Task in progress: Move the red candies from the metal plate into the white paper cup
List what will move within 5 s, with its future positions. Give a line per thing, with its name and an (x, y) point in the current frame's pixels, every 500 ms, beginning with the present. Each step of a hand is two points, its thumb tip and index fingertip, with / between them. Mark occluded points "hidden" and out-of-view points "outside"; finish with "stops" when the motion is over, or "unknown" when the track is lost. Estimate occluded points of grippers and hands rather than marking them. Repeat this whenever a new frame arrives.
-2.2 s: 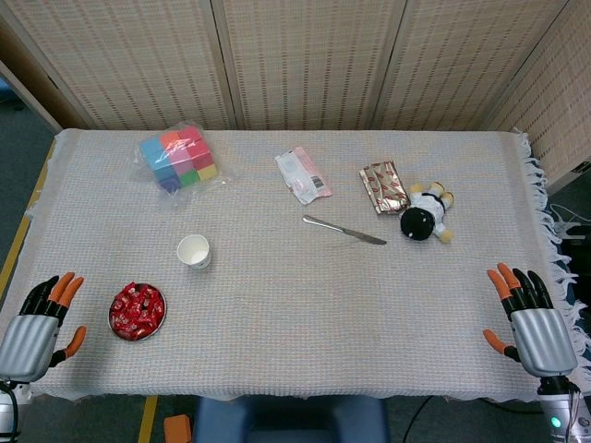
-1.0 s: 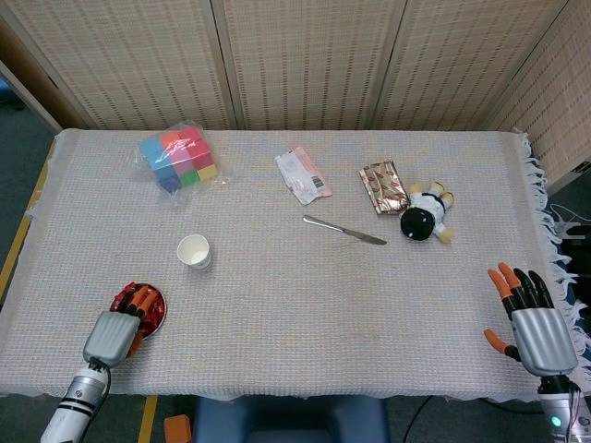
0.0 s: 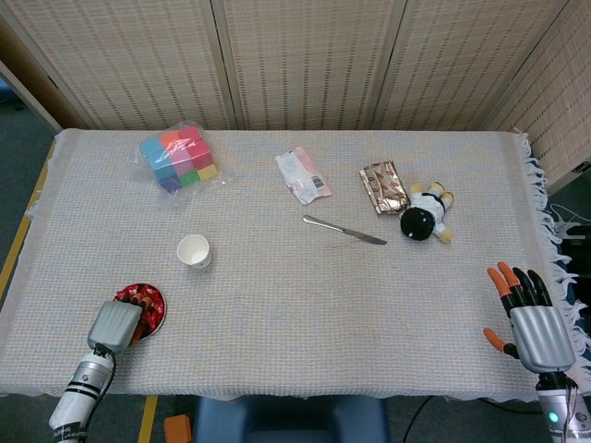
red wrapped candy: hidden hidden hidden (151, 286) (180, 255) (200, 245) (199, 247) (197, 250) (198, 257) stops
left robot hand: (143, 324)/(151, 301) (143, 320)/(146, 304) (143, 314)/(146, 296) (153, 289)/(155, 271) (178, 259)/(180, 240) (198, 249)/(200, 231) (196, 251)/(198, 235) (193, 253)/(196, 235) (180, 264)/(189, 241) (144, 322)/(156, 279) (132, 330)/(144, 290)

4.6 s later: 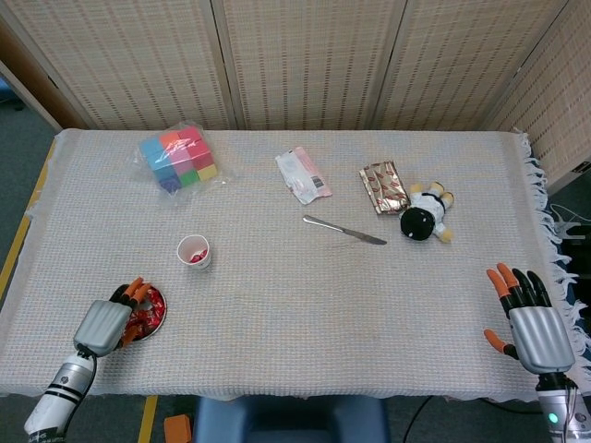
red wrapped candy: (148, 312) (148, 312) (148, 312) (148, 313) (146, 314) (144, 308) (166, 277) (204, 256) (207, 251) (209, 246) (217, 260)
red wrapped candy: (156, 303) (156, 303) (158, 303) (166, 305) (171, 305) stops
left robot hand: (138, 328)/(150, 284) (130, 330)/(143, 291) (134, 330)/(145, 298) (140, 326)/(148, 305) (141, 322)/(146, 306) (144, 315)/(148, 294) (170, 284)/(173, 262) (206, 261)/(210, 240) (206, 256)/(211, 234) (207, 252)/(212, 230) (206, 249)/(211, 231)
right robot hand: (486, 330)/(489, 270) (484, 332)/(486, 271) (483, 332)/(486, 271) (484, 332)/(487, 271) (485, 333)/(487, 272) (485, 333)/(487, 272) (486, 331)/(488, 270) (488, 328)/(490, 268) (492, 326)/(496, 266) stops

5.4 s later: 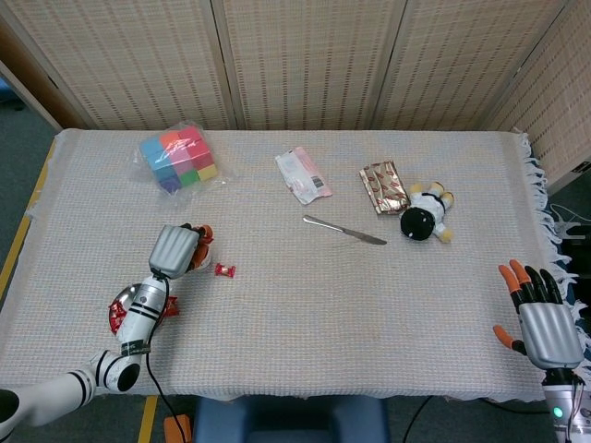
red wrapped candy: (224, 270) (211, 272) (211, 272) hidden (211, 272) (212, 271) hidden hidden hidden hidden hidden
left robot hand: (206, 247)/(211, 232) (201, 251)/(208, 234) (197, 253)/(205, 234) (211, 292)/(227, 269) (213, 288)/(230, 269) (218, 282)/(235, 270) (216, 279)/(231, 266) (214, 280)/(226, 269) (211, 283)/(222, 274) (206, 279)/(215, 270) (201, 259)/(208, 246)
right robot hand: (494, 327)/(500, 266) (494, 327)/(500, 267) (494, 328)/(500, 267) (489, 331)/(492, 270) (487, 333)/(490, 272) (487, 333)/(490, 272) (489, 333)/(492, 271) (487, 334)/(489, 273) stops

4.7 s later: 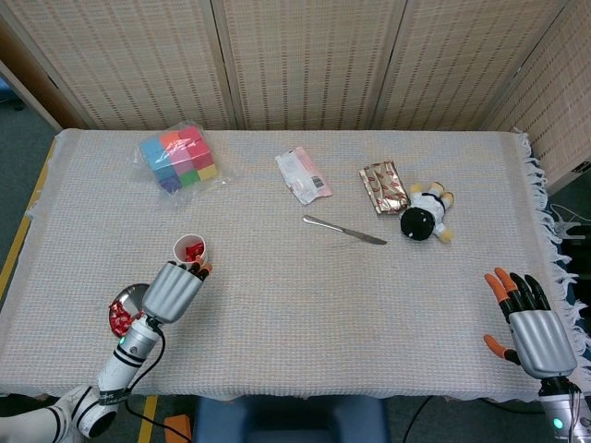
red wrapped candy: hidden (171, 305) (171, 305) (171, 305) hidden (173, 307) (174, 307) (184, 267) (202, 249) (199, 247) (196, 246)
left robot hand: (202, 277)/(211, 267) (199, 247)/(207, 233) (199, 258)/(213, 241) (179, 299)/(193, 276) (175, 317)/(191, 292) (175, 313)/(185, 296) (175, 310)/(181, 296) (185, 272)/(190, 256) (203, 253)/(209, 237) (198, 256)/(206, 234) (156, 311)/(168, 278)

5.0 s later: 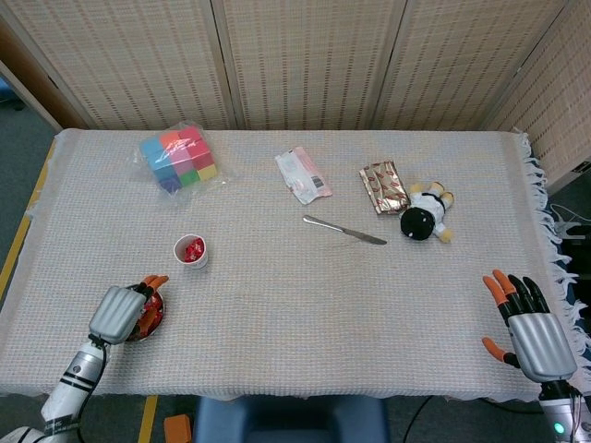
left robot hand: (156, 311)/(168, 278) (136, 329)/(148, 297) (134, 328)/(142, 307) (133, 326)/(139, 309) (136, 318)/(141, 301) (152, 297)/(157, 280) (196, 261)/(201, 245) (193, 255)/(199, 238) (192, 259)/(203, 239) (183, 262)/(196, 236) (183, 270)/(199, 239)

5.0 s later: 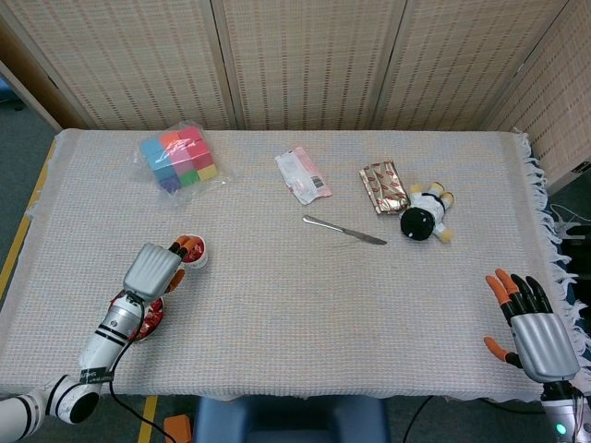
left robot hand: (183, 270)/(199, 239) (123, 326)/(131, 294) (116, 334)/(124, 310) (114, 335)/(119, 317) (124, 318)/(126, 303) (161, 277)/(163, 260) (188, 253)/(193, 233) (188, 256)/(200, 228) (135, 320)/(146, 290) (137, 336)/(151, 304) (136, 332)/(146, 308)
right robot hand: (486, 338)/(487, 277) (482, 341)/(482, 280) (479, 345)/(478, 284) (478, 347)/(476, 285) (478, 345)/(476, 283) (480, 341)/(479, 280) (481, 339)/(481, 278) (480, 340)/(479, 278) stops

